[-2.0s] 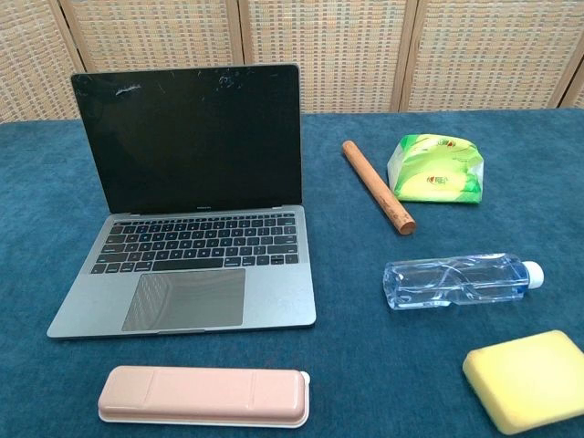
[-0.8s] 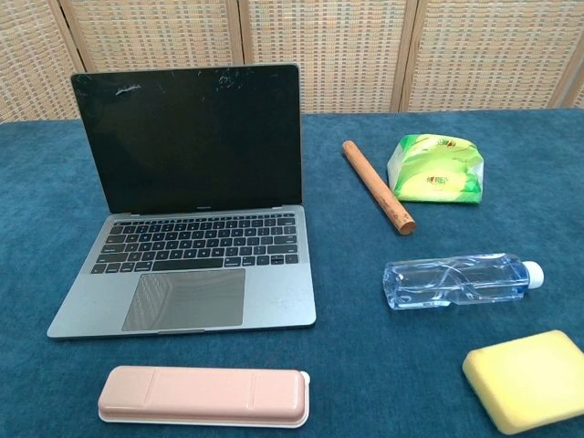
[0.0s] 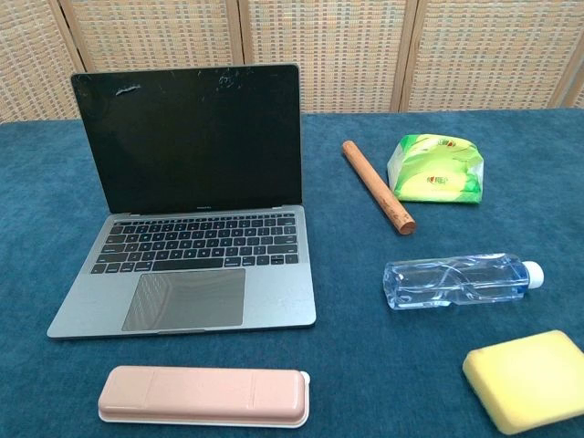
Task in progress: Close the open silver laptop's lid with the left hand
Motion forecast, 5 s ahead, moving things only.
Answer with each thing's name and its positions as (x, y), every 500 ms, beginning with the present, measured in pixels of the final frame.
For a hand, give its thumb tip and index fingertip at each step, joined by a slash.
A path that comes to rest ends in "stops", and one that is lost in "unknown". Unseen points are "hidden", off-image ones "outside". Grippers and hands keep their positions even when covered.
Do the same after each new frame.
left robot hand: outside (0, 128)/(19, 52) (62, 113)/(100, 38) (117, 107)/(151, 36) (146, 80)/(184, 52) (150, 70)/(188, 50) (150, 78)/(187, 63) (146, 74)/(183, 67) (144, 68)/(182, 68) (145, 67)/(187, 71) (141, 65)/(186, 76)

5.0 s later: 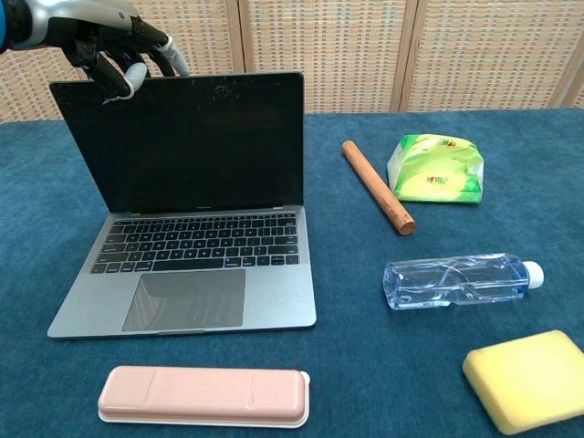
silver laptop: (190, 205) (188, 214) (186, 232) (185, 261) (184, 270) (186, 272) stops
left robot hand: (141, 65)/(186, 76) (143, 88)/(180, 103) (147, 120)/(186, 141) (147, 172)/(189, 196) (153, 216)/(191, 239) (157, 259)/(192, 280) (156, 273)/(190, 288) (155, 280)/(191, 275) (107, 248)/(149, 195) (52, 215)/(92, 132) outside

